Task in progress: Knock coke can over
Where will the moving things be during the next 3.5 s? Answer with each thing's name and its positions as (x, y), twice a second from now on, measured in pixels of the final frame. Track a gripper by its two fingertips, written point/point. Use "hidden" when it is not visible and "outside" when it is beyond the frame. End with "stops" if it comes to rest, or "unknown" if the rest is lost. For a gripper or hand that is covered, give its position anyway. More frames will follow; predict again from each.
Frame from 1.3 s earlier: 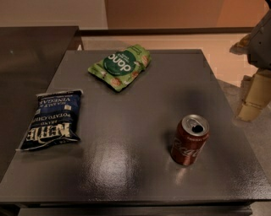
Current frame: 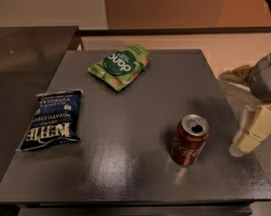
red coke can: (190, 140) (190, 140) (190, 140) (190, 134) (191, 128) (198, 117) (208, 111) (216, 111)
robot gripper: (219, 76)/(234, 153) (202, 91)/(220, 167) (185, 102)/(202, 168) (182, 104)/(194, 153) (179, 107)/(186, 138) (184, 97)/(190, 125) (193, 94)/(198, 120) (200, 95)/(206, 122)

